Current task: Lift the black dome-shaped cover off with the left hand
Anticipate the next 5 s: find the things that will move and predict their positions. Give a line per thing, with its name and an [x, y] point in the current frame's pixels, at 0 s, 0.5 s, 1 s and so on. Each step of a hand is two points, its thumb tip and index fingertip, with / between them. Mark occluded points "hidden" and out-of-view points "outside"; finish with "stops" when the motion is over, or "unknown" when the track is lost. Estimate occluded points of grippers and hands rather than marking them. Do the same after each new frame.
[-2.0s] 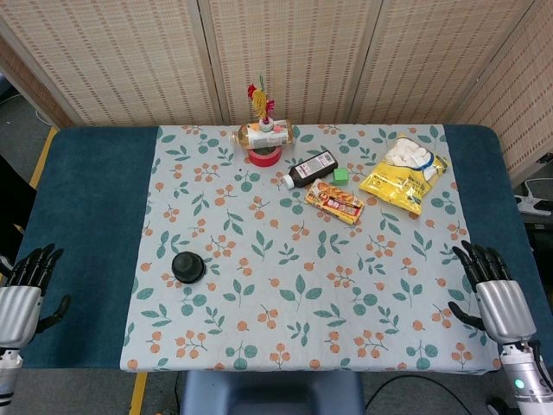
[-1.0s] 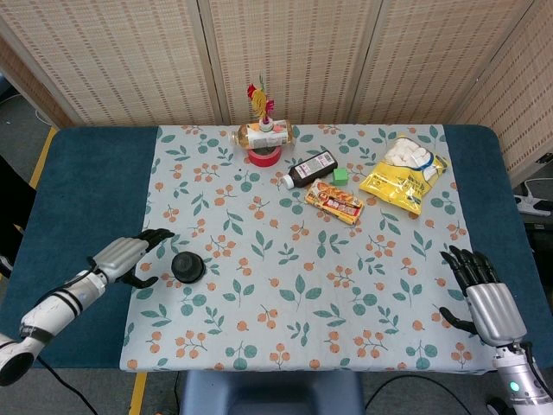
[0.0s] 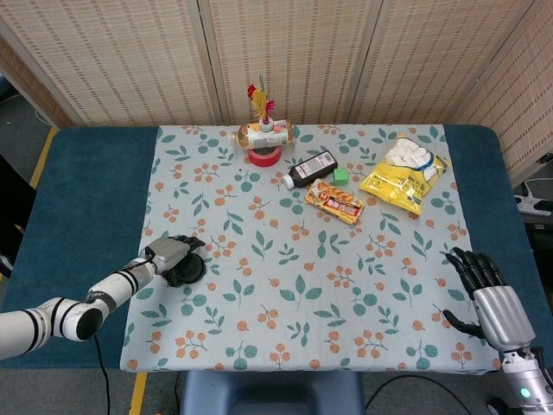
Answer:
black dome-shaped cover: [188, 267] [188, 267] [188, 267] [183, 266] [170, 262] [159, 231] [184, 277] [176, 260] [162, 252] [156, 239] [184, 268]
black round dice tray: [189, 268] [189, 268] [189, 268] [185, 268] [172, 263] [160, 233] [186, 279] [178, 262] [164, 253] [158, 241] [186, 270]
left robot hand: [180, 284]/[205, 244] [179, 284]/[204, 246] [181, 286]/[203, 255] [177, 284]/[198, 255] [162, 282]/[184, 247] [158, 252]/[170, 215] [175, 297]/[199, 262] [168, 281]/[191, 246] [154, 272]/[177, 238] [152, 260]/[168, 224] [176, 288]/[198, 253]
right robot hand: [444, 311]/[446, 254] [443, 312]/[444, 255] [444, 311]/[445, 254] [443, 312]/[444, 255] [441, 316]/[440, 259] [441, 314]/[441, 258] [439, 316]/[439, 260] [440, 318]/[439, 261] [438, 319]/[437, 263] [435, 323]/[431, 266] [434, 323]/[430, 266]

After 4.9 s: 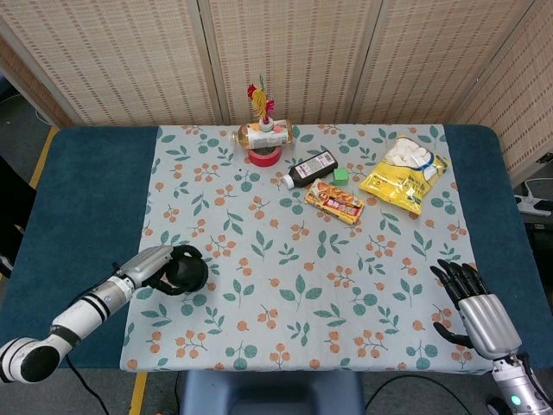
black dome-shaped cover: [187, 271] [173, 256] [175, 262] [177, 261] [178, 260] [178, 259] [177, 261] [180, 262] [182, 262] stops
black round dice tray: [188, 273] [175, 258] [177, 263] [179, 262] [180, 261] [180, 261] [179, 262] [181, 262] stops
left robot hand: [179, 291]/[201, 256] [167, 276]/[185, 241] [167, 281]/[188, 245] [169, 280]/[193, 237] [168, 275]/[189, 231] [163, 275]/[182, 235] [162, 273]/[179, 242] [165, 272]/[179, 243] [167, 274]/[183, 242] [169, 275]/[187, 239] [171, 273]/[188, 242]

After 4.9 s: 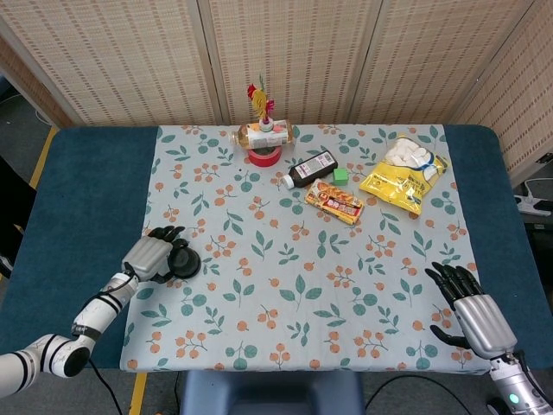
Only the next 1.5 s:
black dome-shaped cover: [184, 262] [185, 257] [158, 255] [136, 254]
left robot hand: [171, 273]/[188, 243] [171, 270]/[188, 238] [147, 271]/[159, 237] [127, 271]/[136, 237]

